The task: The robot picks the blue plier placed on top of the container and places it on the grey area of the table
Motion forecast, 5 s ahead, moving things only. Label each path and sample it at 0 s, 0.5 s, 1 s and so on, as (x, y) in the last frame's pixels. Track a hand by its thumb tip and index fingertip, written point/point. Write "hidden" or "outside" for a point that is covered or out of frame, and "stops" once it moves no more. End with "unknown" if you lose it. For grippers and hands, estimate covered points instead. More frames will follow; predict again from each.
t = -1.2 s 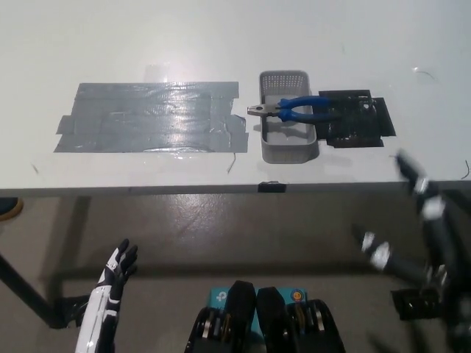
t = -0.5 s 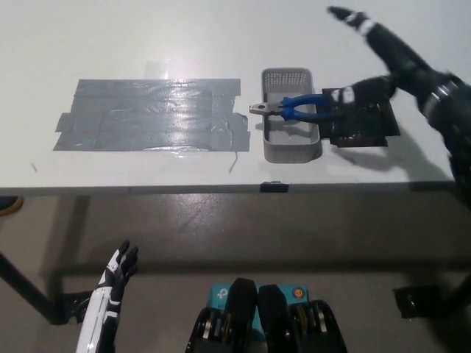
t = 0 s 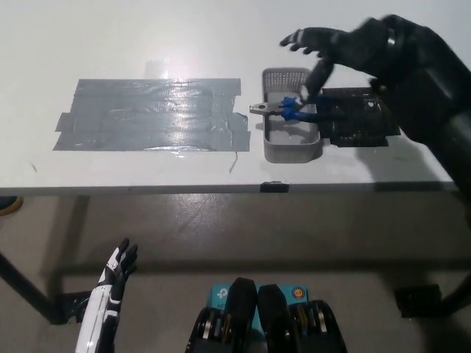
blue-handled pliers: (300, 108) (300, 108) (300, 108) (300, 108) (300, 108) (300, 108) (300, 108) (300, 108) (301, 110) (304, 86) (292, 45)
left robot hand: (121, 275)/(127, 240) (126, 279)/(129, 238) (123, 287)/(126, 246) (121, 289)/(125, 248) (120, 291)/(124, 249) (119, 293)/(124, 251) (119, 295)/(123, 253) stops
right robot hand: (296, 109)/(280, 44) (284, 135)/(266, 79) (286, 145)/(267, 91) (288, 140)/(270, 85) (289, 129)/(272, 72) (286, 127)/(271, 69) (285, 138)/(270, 83) (284, 140)/(271, 91) (285, 136)/(276, 102) (287, 111)/(279, 78) (277, 72)/(268, 38)

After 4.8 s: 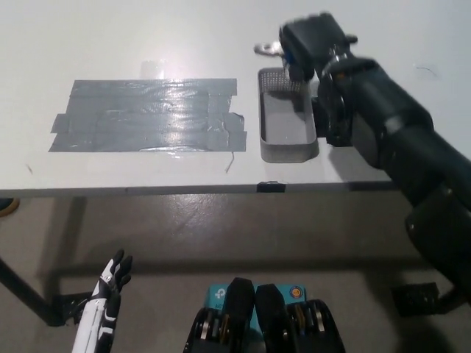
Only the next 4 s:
blue-handled pliers: (308, 49) (259, 50) (190, 97) (192, 133) (209, 156) (214, 163) stops
left robot hand: (116, 295)/(121, 251) (115, 293)/(121, 250) (119, 291)/(124, 248) (124, 293)/(129, 247) (129, 292)/(134, 245) (131, 294)/(137, 246) (132, 294)/(137, 247) (137, 279)/(141, 234) (141, 262)/(145, 216)
right robot hand: (292, 76)/(284, 43) (246, 77)/(234, 43) (178, 123)/(164, 89) (175, 152)/(165, 115) (185, 161)/(175, 103) (178, 115)/(174, 45) outside (266, 71)/(303, 0) (345, 162)/(374, 76)

